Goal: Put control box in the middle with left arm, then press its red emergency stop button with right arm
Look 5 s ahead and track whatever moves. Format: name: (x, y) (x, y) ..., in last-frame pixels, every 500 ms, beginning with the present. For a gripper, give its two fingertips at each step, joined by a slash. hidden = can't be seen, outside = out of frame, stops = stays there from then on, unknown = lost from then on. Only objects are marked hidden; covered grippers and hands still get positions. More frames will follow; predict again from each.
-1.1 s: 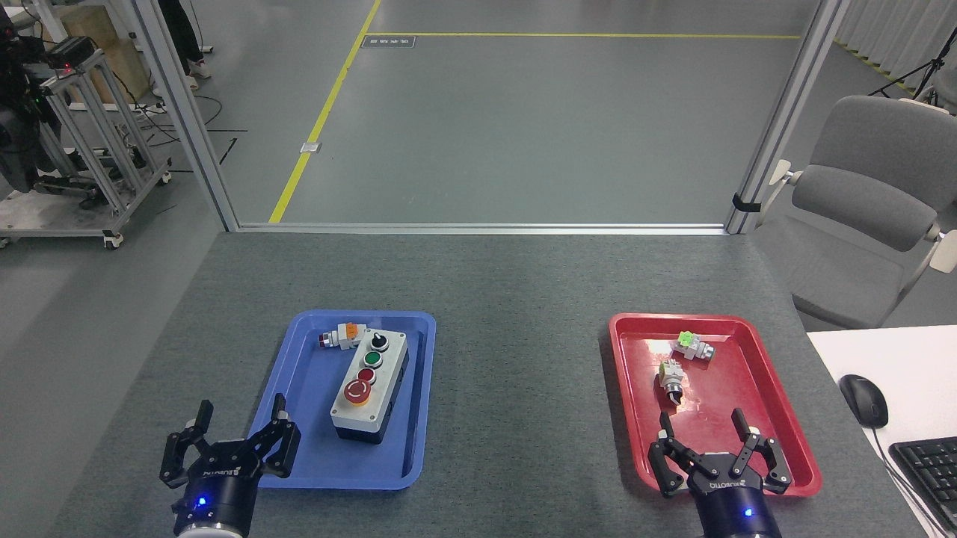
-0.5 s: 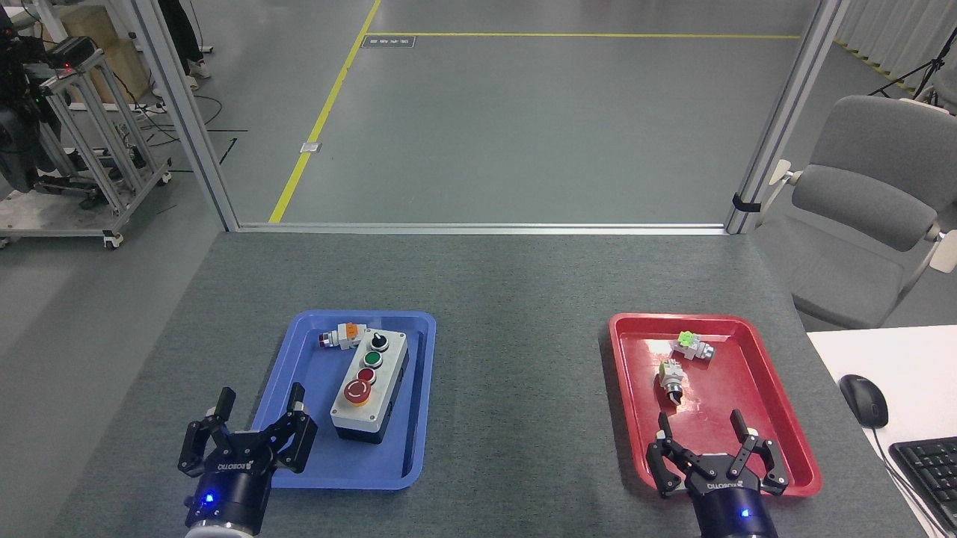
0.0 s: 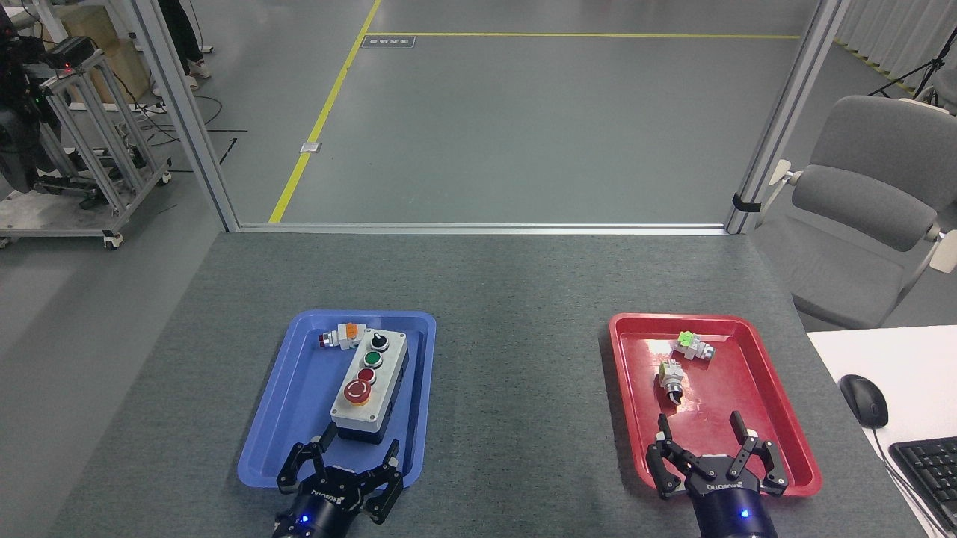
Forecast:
grey control box with buttons: (369, 386) (371, 381) (372, 381) (395, 377) (399, 373) (394, 354) (404, 349) (405, 329) (399, 317) (454, 377) (490, 456)
blue tray: (345, 399) (345, 399) (346, 399) (352, 400) (355, 400) (356, 401) (364, 402) stops
small white and orange switch: (344, 336) (344, 336) (344, 336) (347, 338) (349, 339) (352, 338) (359, 338) hidden hidden (369, 339) (369, 339)
robot's left gripper: (335, 424)/(392, 438) (332, 413)/(386, 423) (332, 401)/(385, 409) (373, 394)/(424, 407) (382, 391)/(413, 398) (382, 360)/(382, 360) (393, 346)/(393, 346) (392, 304)/(392, 304) (376, 278)/(376, 278) (444, 370)/(444, 370) (463, 451)/(463, 451)
robot's right gripper: (729, 414)/(664, 417) (731, 415)/(665, 418) (730, 415)/(665, 418) (732, 414)/(666, 418) (732, 414)/(666, 419) (729, 411)/(663, 418) (727, 411)/(662, 418) (727, 411)/(662, 418) (729, 411)/(664, 417) (741, 411)/(674, 415) (748, 409)/(681, 413)

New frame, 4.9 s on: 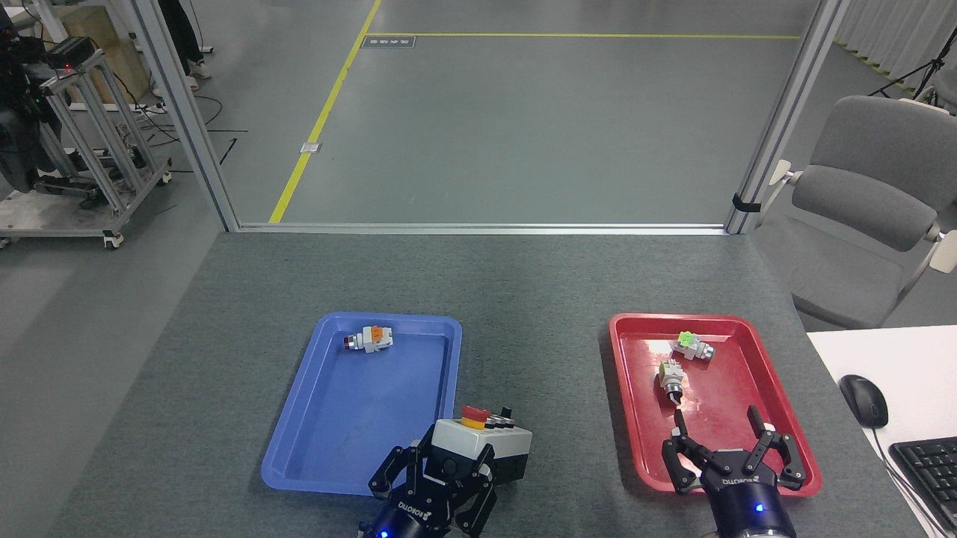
grey control box with buttons: (483, 447) (511, 483) (547, 480) (538, 437) (546, 422) (539, 425) stops
robot's left gripper: (464, 437)/(464, 437) (485, 500)/(485, 500) (529, 496)/(529, 496) (517, 455)/(517, 455) (505, 424)/(543, 457) (504, 423)/(552, 463) (399, 409)/(456, 440) (286, 350)/(342, 348) (278, 342)/(334, 333) (275, 341)/(332, 333) (272, 372)/(329, 363)
robot's right gripper: (746, 409)/(680, 413) (748, 409)/(682, 414) (746, 411)/(679, 416) (729, 409)/(665, 417) (697, 403)/(639, 415) (682, 398)/(627, 409) (628, 402)/(614, 406) (556, 407)/(556, 407) (523, 419)/(523, 419) (513, 429)/(513, 429) (518, 417)/(518, 417)

